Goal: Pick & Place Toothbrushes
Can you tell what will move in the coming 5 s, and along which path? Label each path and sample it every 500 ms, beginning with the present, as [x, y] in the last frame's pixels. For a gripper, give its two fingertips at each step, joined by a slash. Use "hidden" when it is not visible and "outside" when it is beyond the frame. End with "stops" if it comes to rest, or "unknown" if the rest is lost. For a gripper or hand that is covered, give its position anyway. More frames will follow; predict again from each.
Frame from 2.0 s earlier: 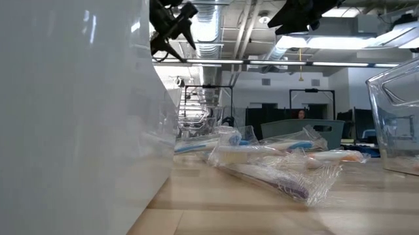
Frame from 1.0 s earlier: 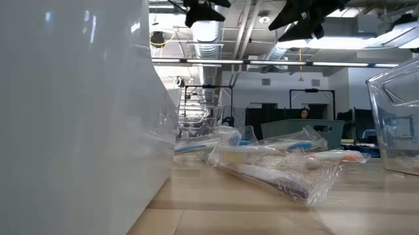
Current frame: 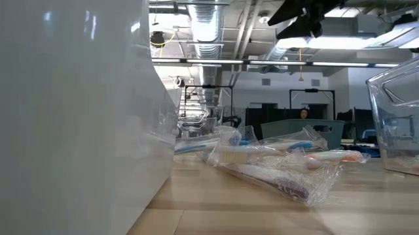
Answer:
robot's left gripper: outside outside outside [168, 22]/[170, 14] [165, 37]/[169, 34] stops
robot's right gripper: [268, 24]/[276, 37] [267, 22]/[275, 35] [263, 19]/[271, 31] [236, 42]/[246, 44] [250, 77]/[247, 64] [274, 52]/[272, 32] [268, 41]/[270, 25] [268, 42]/[270, 26] [268, 42]/[270, 26] [267, 56]/[279, 49] [291, 82]/[303, 90]

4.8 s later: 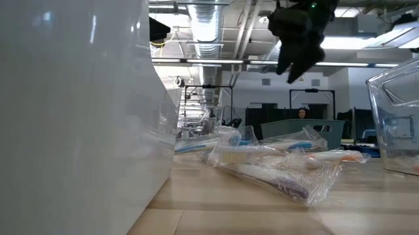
wrapped orange toothbrush: [329, 158] [329, 158] [329, 158] [329, 158] [329, 158] [329, 158] [329, 158] [329, 158] [335, 158] [339, 158] [340, 158]
robot's right gripper: [277, 75]/[287, 82] [305, 107]/[315, 110] [303, 124]/[311, 122] [295, 123]/[305, 122] [292, 126]/[303, 126] [302, 147]/[314, 146] [300, 153]/[314, 152] [300, 152]/[308, 152] [310, 154]/[311, 154] [311, 153]/[313, 153] [279, 114]/[280, 114]

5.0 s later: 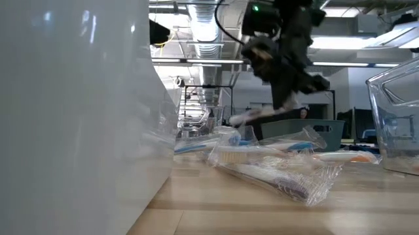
wrapped white toothbrush: [263, 113] [272, 75] [289, 66] [288, 66] [277, 82] [281, 96] [289, 109] [295, 120] hidden hidden hidden
robot's left gripper: [168, 39]/[170, 34] [168, 41]/[169, 35] [168, 43]/[170, 33] [163, 88]/[168, 82] [155, 86]/[153, 75] [124, 39]/[103, 16] [118, 29]/[95, 6] stops
robot's right gripper: [279, 114]/[280, 114] [277, 69]/[278, 69] [298, 64]/[299, 64] [289, 64]/[290, 64] [278, 79]/[279, 79] [285, 95]/[286, 95] [296, 112]/[297, 112] [298, 126]/[299, 126] [298, 127]/[300, 127] [299, 130]/[300, 129] [299, 139]/[301, 138]

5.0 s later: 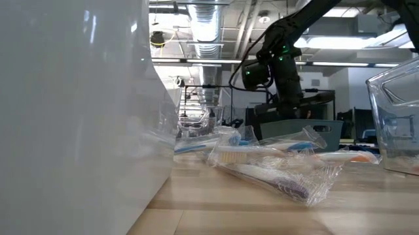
robot's left gripper: [117, 28]/[93, 5] [117, 28]/[93, 5] [117, 28]/[93, 5] [121, 30]/[100, 11] [138, 26]/[131, 22] [149, 22]/[151, 15] [147, 1]/outside [184, 10]/[188, 4] outside [193, 8]/outside [194, 14]/[197, 6]
robot's right gripper: [299, 139]/[301, 138] [300, 138]/[306, 137] [296, 139]/[311, 136] [279, 100]/[297, 95] [260, 55]/[276, 50] [248, 50]/[260, 42] [223, 25]/[232, 32] [230, 38]/[234, 45] [234, 36]/[233, 47] [233, 33]/[231, 42] [224, 50]/[223, 56]

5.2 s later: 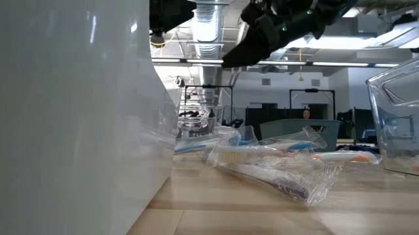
robot's right gripper: [221, 59]/[221, 64] [238, 74]/[234, 79] [246, 69]/[240, 79] [246, 62]/[241, 75] [250, 66]/[248, 81] [288, 97]/[304, 110] [288, 79]/[278, 94] [226, 48]/[219, 68] [209, 111]/[205, 121] [199, 121]/[196, 130] [200, 121]/[197, 131]

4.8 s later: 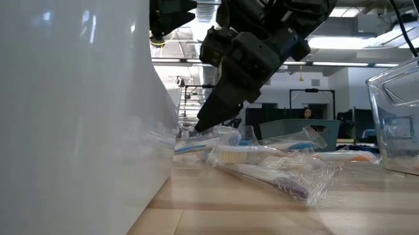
wrapped purple toothbrush: [275, 177] [275, 177] [268, 175] [247, 163] [245, 153] [250, 167] [251, 173] stops
robot's right gripper: [199, 121]/[197, 131] [203, 147]/[201, 153] [213, 155]/[212, 158] [214, 157]/[213, 158] [217, 159]/[217, 160] [219, 150]/[218, 151] [213, 146]/[211, 149] [199, 136]/[199, 139] [200, 136]/[198, 139] [194, 147]/[194, 149] [198, 150]/[197, 151]

